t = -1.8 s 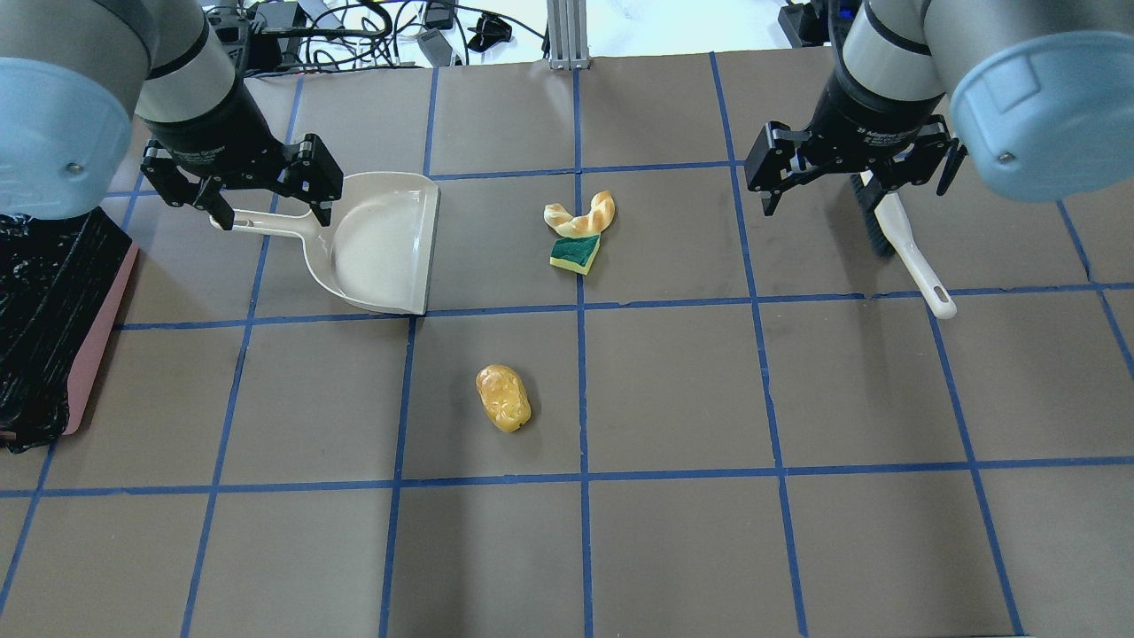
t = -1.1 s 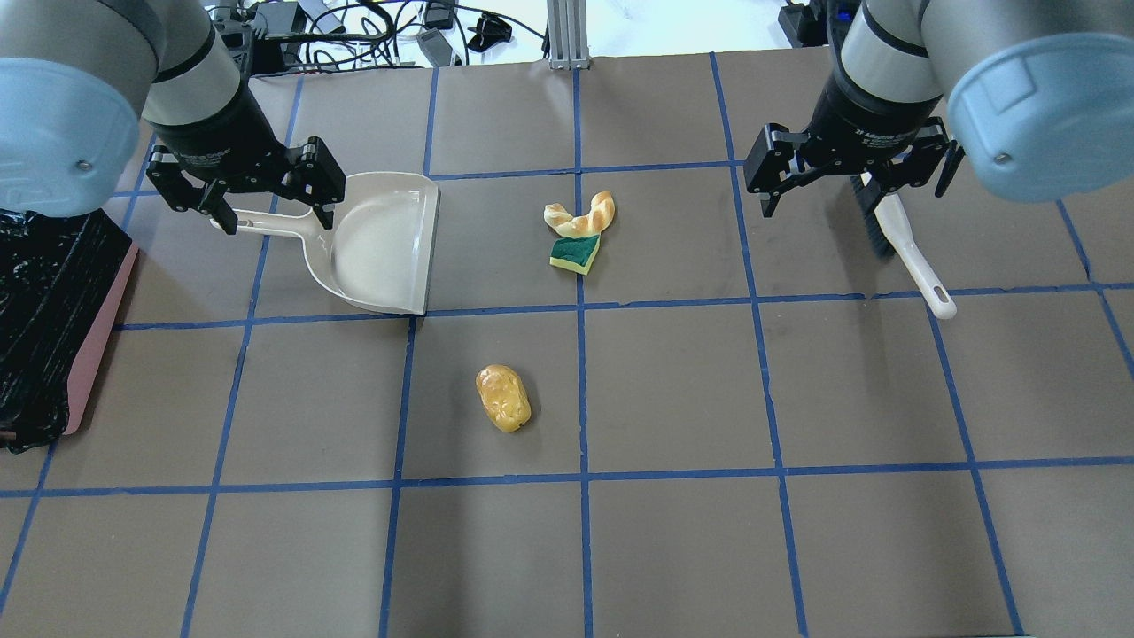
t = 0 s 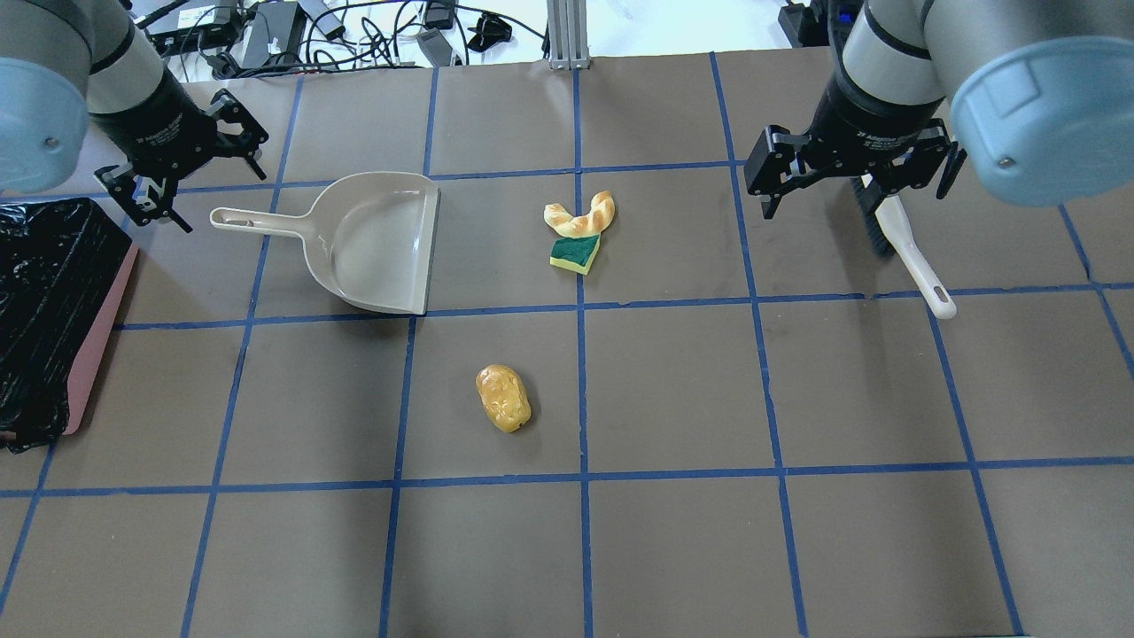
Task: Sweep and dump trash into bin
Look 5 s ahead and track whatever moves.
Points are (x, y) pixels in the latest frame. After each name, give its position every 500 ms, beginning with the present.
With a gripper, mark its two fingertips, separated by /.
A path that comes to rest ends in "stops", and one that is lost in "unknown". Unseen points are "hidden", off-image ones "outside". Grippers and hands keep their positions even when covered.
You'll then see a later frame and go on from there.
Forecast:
beige dustpan: (358, 241) (358, 241) (358, 241) (358, 241) (358, 241) (357, 240) (357, 240) (359, 232) (370, 211) (381, 189) (408, 172)
robot's left gripper: (193, 227)/(260, 180) (231, 237)/(274, 180) (233, 216)/(256, 160) (207, 223)/(229, 173) (229, 236)/(242, 189) (229, 244)/(242, 201) (229, 249)/(242, 212) (237, 252)/(246, 228) (242, 234)/(248, 217) (257, 203)/(262, 185) (287, 175)/(291, 158)
robot's right gripper: (769, 211)/(860, 209) (770, 211)/(861, 209) (781, 212)/(870, 204) (857, 208)/(940, 195) (921, 212)/(996, 197) (926, 236)/(994, 223) (919, 281)/(988, 270) (910, 293)/(979, 286) (908, 302)/(971, 294) (912, 306)/(958, 299) (923, 304)/(942, 301)

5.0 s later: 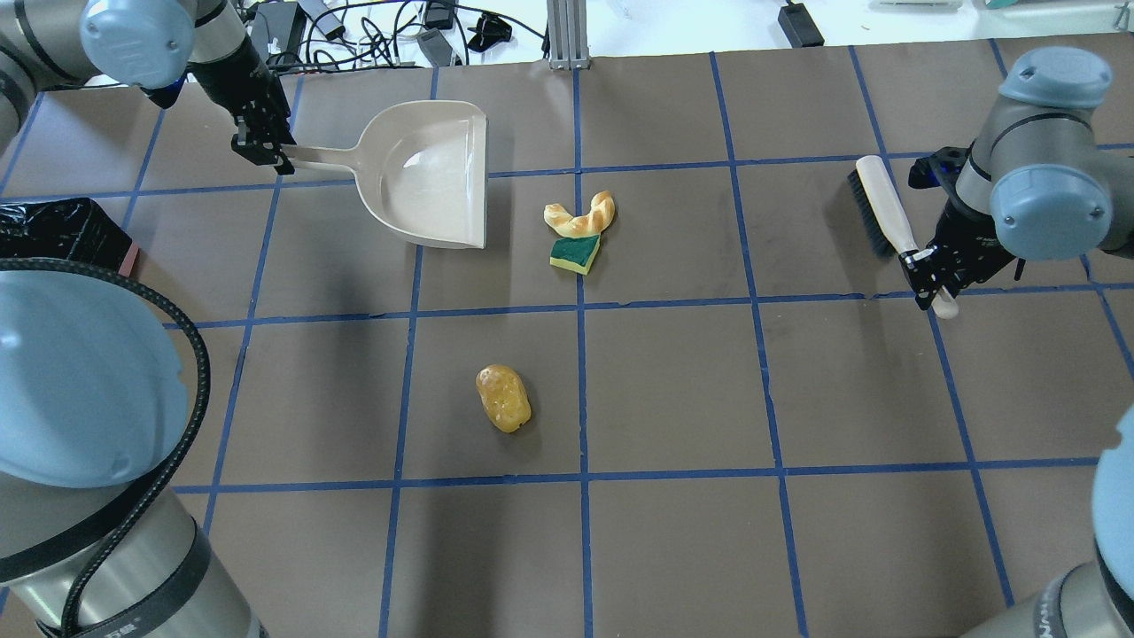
beige dustpan: (409, 172) (428, 207) (456, 205) (471, 200) (472, 201) (478, 211) (496, 216) (529, 216) (539, 219) (528, 215) (483, 206)
white hand brush with black bristles: (898, 232) (890, 215) (817, 194) (737, 200) (663, 231) (598, 258) (556, 243) (539, 237) (553, 226) (583, 213) (643, 216)
croissant: (581, 216) (581, 216) (581, 216) (581, 216) (581, 216) (571, 216) (531, 208) hidden hidden (535, 194) (492, 185)
green and yellow sponge: (574, 253) (574, 253) (574, 253) (574, 253) (574, 253) (569, 253) hidden hidden hidden hidden (489, 222)
robot's left gripper: (288, 175)/(292, 158) (308, 187)/(314, 172) (342, 187)/(348, 171) (358, 186)/(361, 170) (357, 187)/(361, 171) (364, 208)/(368, 192) (383, 222)/(386, 206) (423, 216)/(426, 200) (436, 223)/(440, 206) (422, 218)/(426, 202) (367, 210)/(373, 193)
robot's right gripper: (923, 304)/(942, 301) (916, 291)/(936, 288) (832, 264)/(851, 261) (744, 266)/(764, 265) (656, 305)/(675, 305) (597, 329)/(616, 331) (549, 314)/(568, 316) (524, 309)/(543, 312) (543, 297)/(562, 299) (581, 291)/(602, 292) (640, 299)/(661, 298)

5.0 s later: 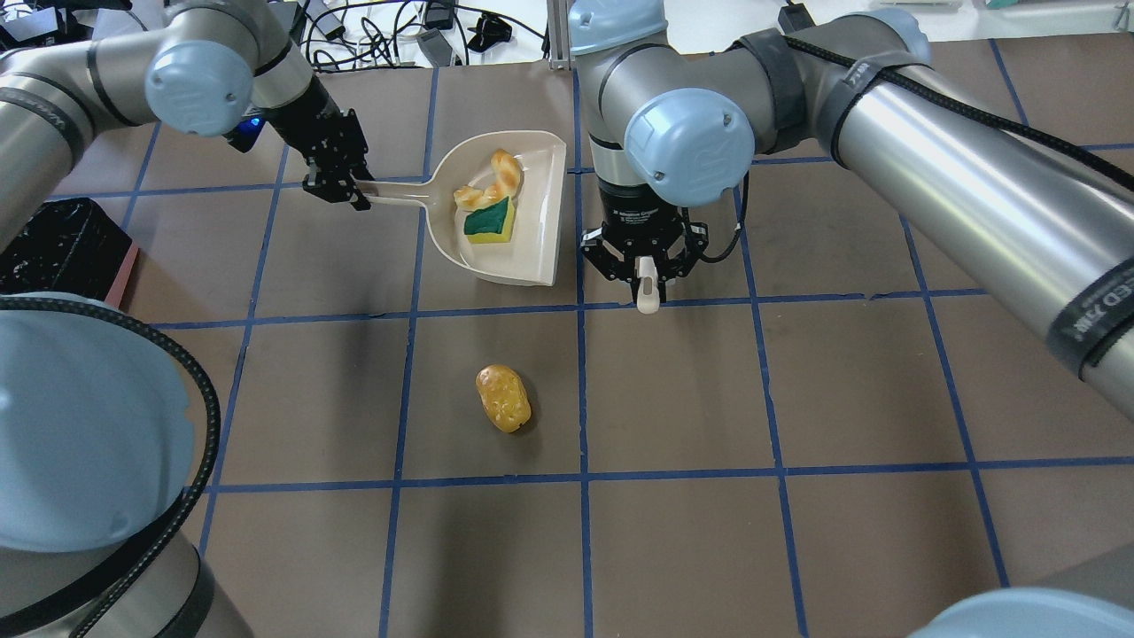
beige dustpan: (482, 206) (403, 245) (351, 293) (359, 336) (364, 374) (382, 398) (422, 383) (452, 370) (475, 365) (482, 359) (476, 339)
white hand brush with black bristles: (645, 216) (654, 275) (655, 335) (634, 368) (606, 381) (583, 391) (563, 389) (540, 406) (520, 403) (535, 363) (603, 305)
croissant: (491, 184) (416, 221) (363, 265) (366, 311) (371, 346) (388, 368) (424, 356) hidden hidden hidden hidden
green and yellow sponge: (489, 222) (410, 261) (358, 305) (366, 350) (371, 390) (390, 413) (427, 399) hidden hidden hidden hidden
robot's left gripper: (364, 210)/(370, 193) (271, 230)/(280, 212) (223, 283)/(233, 264) (231, 339)/(237, 318) (232, 379)/(238, 357) (248, 407)/(254, 383) (292, 400)/(295, 377) (321, 386)/(323, 363) (352, 374)/(355, 351) (367, 375)/(373, 353) (372, 371)/(379, 350)
robot's right gripper: (641, 300)/(663, 299) (659, 341)/(682, 341) (636, 411)/(659, 413) (626, 439)/(649, 441) (598, 448)/(621, 450) (566, 456)/(587, 460) (543, 472)/(564, 475) (521, 505)/(543, 506) (498, 499)/(520, 501) (498, 457)/(520, 459) (554, 411)/(577, 413)

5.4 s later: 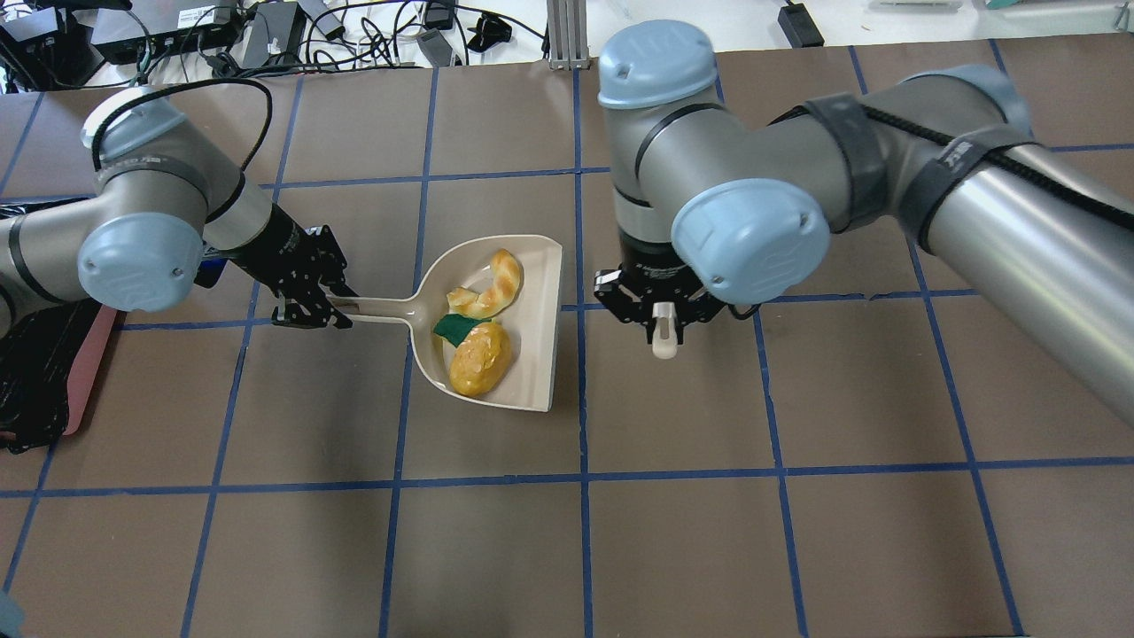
beige dustpan: (471, 321) (420, 270) (349, 223) (271, 172) (185, 170) (100, 171) (56, 191) (31, 219) (6, 246) hidden hidden
white hand brush with black bristles: (663, 253) (771, 179) (822, 152) (860, 151) (873, 181) (884, 214) (890, 220) (894, 215) (898, 210) (893, 225) (893, 228)
croissant: (487, 289) (436, 240) (365, 194) (288, 147) (205, 146) (122, 148) hidden hidden hidden hidden hidden
green and yellow sponge: (461, 330) (411, 283) (338, 237) (260, 191) (175, 189) (89, 191) hidden hidden hidden hidden hidden
yellow potato-like lump: (478, 358) (432, 309) (359, 262) (285, 211) (200, 207) (114, 207) hidden hidden hidden hidden hidden
robot's left gripper: (351, 329)/(357, 308) (301, 286)/(306, 266) (225, 243)/(231, 222) (141, 200)/(147, 180) (53, 177)/(61, 158) outside outside outside outside outside outside
robot's right gripper: (652, 340)/(676, 340) (785, 259)/(808, 257) (836, 227)/(858, 225) (879, 222)/(900, 220) (898, 271)/(918, 270) (909, 289)/(929, 287) (911, 293)/(930, 291) (917, 282)/(937, 280) (919, 284)/(939, 282) (912, 299)/(932, 298) (912, 302)/(932, 301)

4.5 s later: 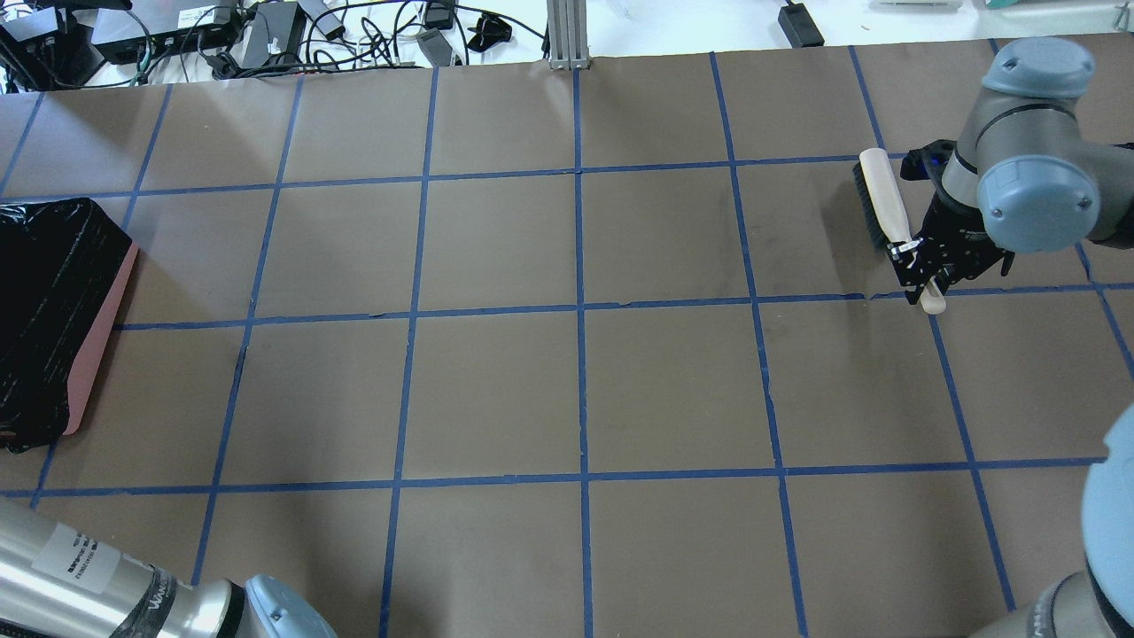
beige dustpan: hidden hidden hidden hidden hidden hidden hidden hidden hidden (102, 96) (177, 142)
robot's left gripper: outside outside outside outside outside outside outside outside outside outside (41, 151)/(48, 131)
robot's right gripper: (913, 298)/(932, 297) (912, 302)/(932, 301) (912, 300)/(931, 298) (912, 297)/(938, 295) (903, 288)/(957, 286) (900, 238)/(972, 233) (862, 193)/(940, 188) (816, 163)/(903, 159) (765, 171)/(853, 164) stops

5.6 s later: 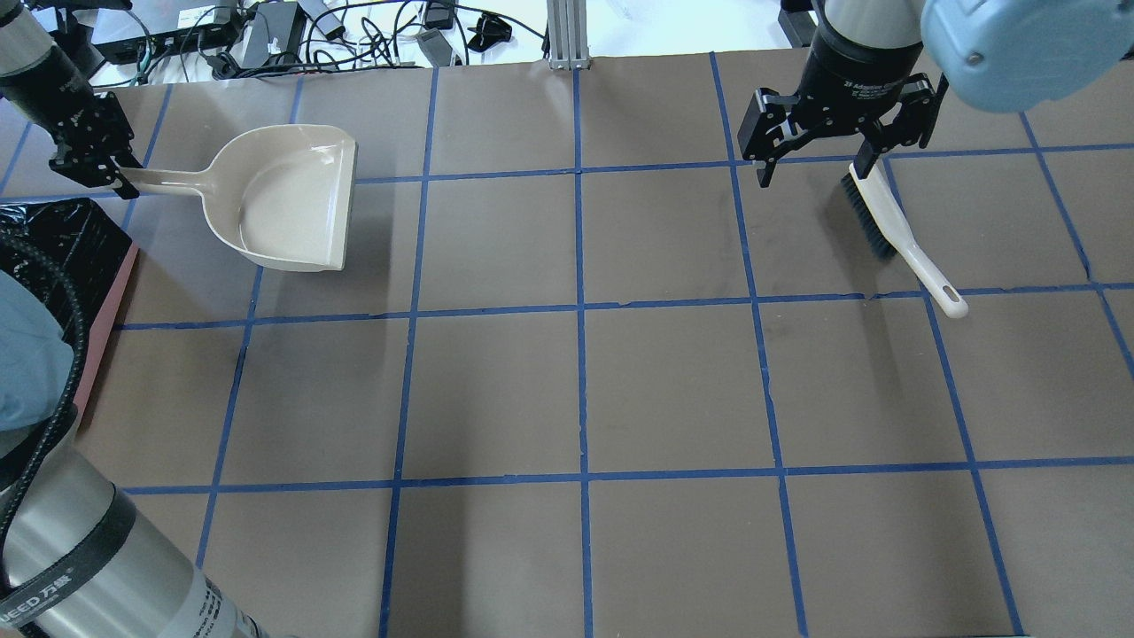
beige dustpan: (264, 195) (303, 204) (329, 213) (345, 219) (354, 225) (357, 232) stops
robot's left gripper: (133, 198)/(140, 182) (181, 201)/(188, 185) (213, 213)/(219, 197) (224, 221)/(229, 205) (239, 227)/(244, 211) (238, 228)/(244, 211) (239, 233)/(245, 216) (238, 234)/(245, 215) (227, 226)/(238, 192) (182, 196)/(202, 144) (172, 171)/(211, 120)

